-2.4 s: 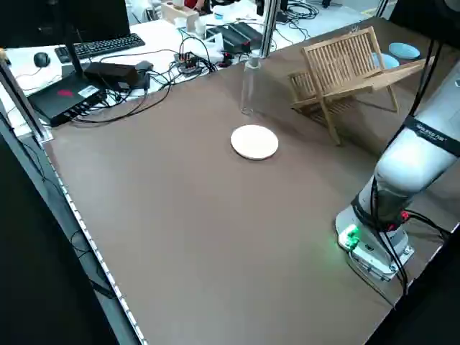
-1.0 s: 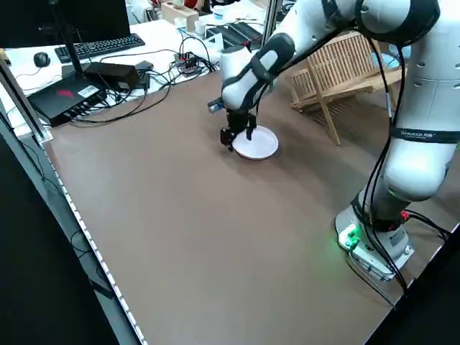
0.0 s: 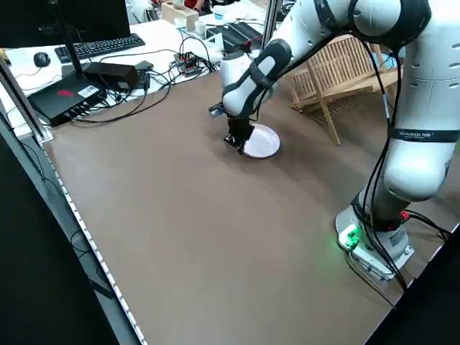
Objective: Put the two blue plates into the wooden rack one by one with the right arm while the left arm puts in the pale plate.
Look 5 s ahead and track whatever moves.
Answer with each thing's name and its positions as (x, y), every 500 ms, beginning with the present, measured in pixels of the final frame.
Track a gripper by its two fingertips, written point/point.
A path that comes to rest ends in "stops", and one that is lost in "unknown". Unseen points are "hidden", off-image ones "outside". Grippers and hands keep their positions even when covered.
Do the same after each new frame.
pale plate: (257, 141) (259, 127) (272, 107) (300, 81) (325, 62) (337, 65) (349, 69) (357, 73) (358, 79) (359, 83) (359, 83)
blue plate: (383, 61) (383, 61) (389, 56) (403, 44) (414, 35) (417, 32) (420, 29) (416, 38) (405, 54) (397, 61) (395, 63)
left gripper: (241, 153)/(244, 150) (242, 136)/(244, 133) (254, 115)/(256, 112) (282, 89)/(284, 86) (308, 71)/(310, 68) (324, 73)/(326, 70) (341, 75)/(343, 72) (351, 78)/(353, 75) (354, 82)/(356, 78) (352, 81)/(356, 76) (327, 70)/(335, 63)
right gripper: (390, 55)/(399, 57) (391, 58)/(395, 58) (396, 54)/(398, 53) (409, 41)/(412, 40) (420, 31)/(422, 30) (424, 29)/(426, 27) (428, 26)/(430, 25) (426, 34)/(428, 32) (419, 47)/(421, 45) (415, 51)/(418, 48) (414, 45)/(422, 42)

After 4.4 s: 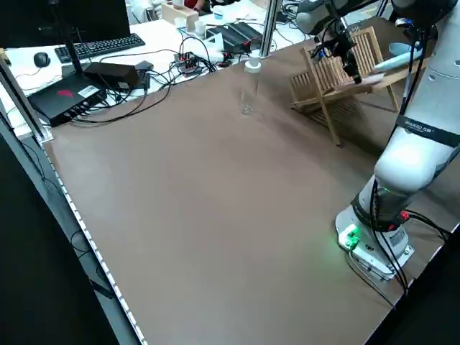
blue plate: (404, 50) (404, 50) (404, 50) (404, 50) (404, 50) (404, 50) (404, 51) (403, 51) (402, 52) (412, 42) (417, 37)
left gripper: (357, 83)/(360, 78) (332, 72)/(339, 65) (308, 61)/(318, 52) (287, 47)/(303, 40) (272, 33)/(294, 29) (266, 23)/(289, 20) (263, 16)/(286, 13) (268, 15)/(291, 11) stops
right gripper: (415, 52)/(418, 50) (414, 46)/(421, 43) (413, 41)/(424, 37) (414, 31)/(427, 28) (417, 23)/(430, 21) (416, 27)/(429, 26) (415, 33)/(426, 32) (412, 42)/(419, 40) (409, 51)/(412, 48) (418, 40)/(420, 38) (425, 32)/(427, 31)

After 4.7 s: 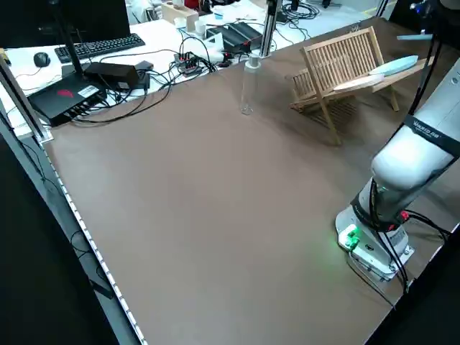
blue plate: (416, 37) (418, 36) (420, 35) (418, 38) (409, 47) (399, 57) (394, 63) stops
right gripper: (421, 35)/(423, 34) (427, 30)/(429, 29) (432, 26)/(435, 24) (434, 26)/(436, 24) (427, 36)/(429, 34) (420, 46)/(422, 44) (415, 47)/(419, 44) (412, 32)/(421, 30) (410, 17)/(423, 15) outside outside

